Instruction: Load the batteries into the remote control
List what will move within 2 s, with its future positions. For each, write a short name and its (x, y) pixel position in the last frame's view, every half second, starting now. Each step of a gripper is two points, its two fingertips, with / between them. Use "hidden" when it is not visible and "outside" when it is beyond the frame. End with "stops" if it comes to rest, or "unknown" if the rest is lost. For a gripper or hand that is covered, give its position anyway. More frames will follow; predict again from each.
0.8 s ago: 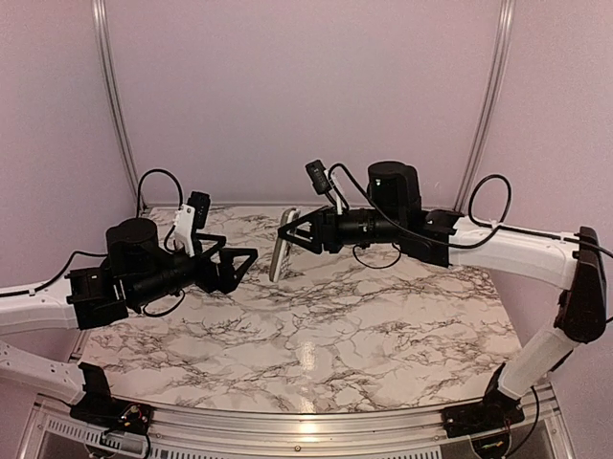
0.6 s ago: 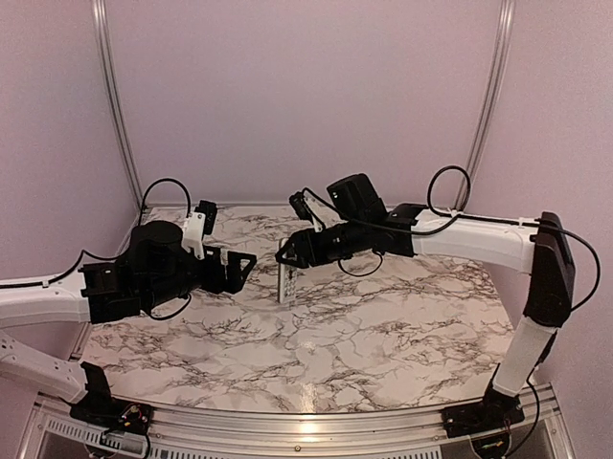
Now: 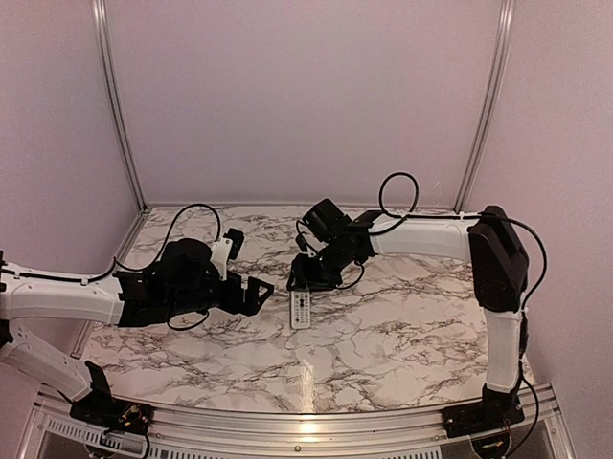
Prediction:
robot's left gripper: (239, 279)/(272, 288) (231, 285)/(263, 294) (228, 287)/(260, 295) (226, 272)/(257, 279) (225, 210)/(256, 209)
robot's right gripper: (290, 288)/(306, 289) (292, 297)/(309, 300) (292, 301)/(314, 307) (287, 291)/(312, 299) (321, 217)/(342, 226)

